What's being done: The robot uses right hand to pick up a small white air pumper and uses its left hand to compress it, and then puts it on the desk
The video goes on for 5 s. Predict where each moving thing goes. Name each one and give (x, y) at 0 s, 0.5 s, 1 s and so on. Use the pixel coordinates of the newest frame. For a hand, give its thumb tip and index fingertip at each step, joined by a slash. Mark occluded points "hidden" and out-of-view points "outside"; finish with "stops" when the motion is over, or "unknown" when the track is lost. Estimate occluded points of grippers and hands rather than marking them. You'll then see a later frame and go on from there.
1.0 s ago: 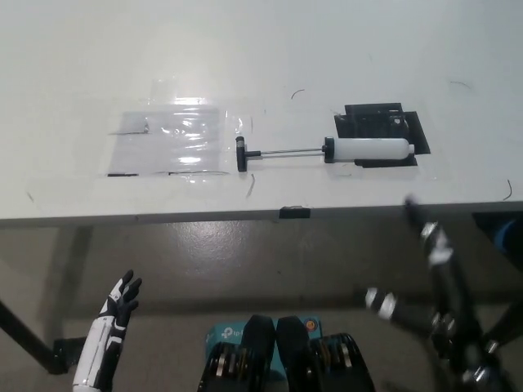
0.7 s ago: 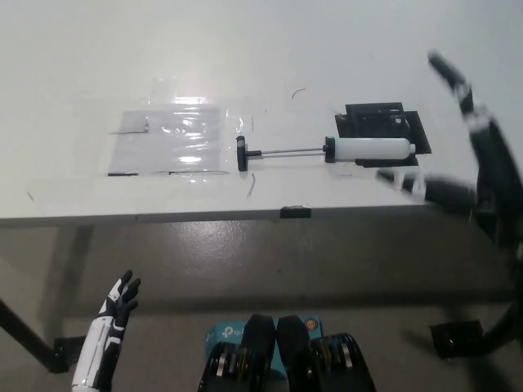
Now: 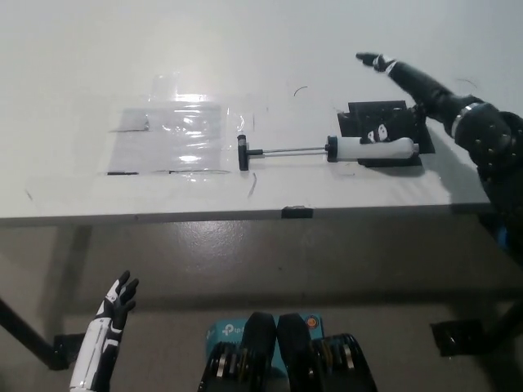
small white air pump with black T-handle: (330, 149) (330, 149) (330, 149) (330, 149) (336, 116) (346, 112) (320, 124) (291, 163) (284, 190) (288, 200) (292, 199)
left robot hand: (123, 308)/(127, 273) (123, 308)/(127, 272) (123, 307)/(127, 271) (123, 306)/(126, 269) (122, 294)/(124, 256) (126, 299)/(127, 261) (112, 289)/(114, 249) (95, 254)/(105, 205) (83, 195)/(100, 133) (132, 174)/(151, 111) (177, 159)/(191, 96)
right robot hand: (360, 141)/(357, 56) (358, 168)/(348, 94) (355, 167)/(343, 95) (354, 162)/(356, 119) (362, 139)/(347, 105) (373, 137)/(360, 103) (353, 151)/(339, 114) (335, 187)/(313, 149) (339, 214)/(311, 173) (343, 225)/(315, 184) (344, 225)/(317, 185)

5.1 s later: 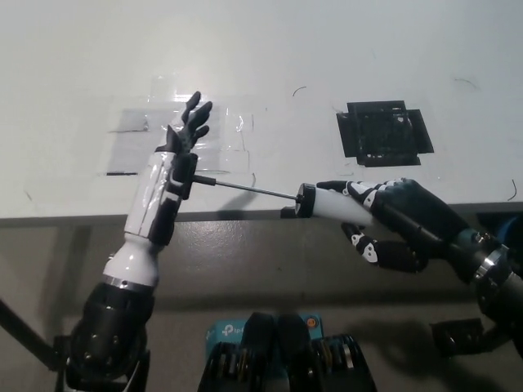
small white air pump with black T-handle: (293, 198) (294, 203) (298, 203) (313, 210) (360, 134) (385, 94) (387, 125) (403, 128) stops
left robot hand: (185, 155)/(198, 93) (212, 158)/(224, 96) (238, 171)/(249, 106) (239, 180)/(251, 114) (148, 198)/(163, 132) (124, 277)/(144, 211) (123, 304)/(144, 242) (123, 310)/(144, 248) (124, 309)/(145, 249) (125, 304)/(142, 250) (120, 296)/(138, 246)
right robot hand: (344, 225)/(317, 185) (329, 227)/(302, 188) (306, 220)/(280, 185) (317, 224)/(292, 192) (371, 153)/(335, 98) (395, 114)/(370, 72) (387, 143)/(367, 103) (383, 139)/(376, 79) (374, 96)/(381, 10) (359, 226)/(393, 104) (354, 283)/(406, 182)

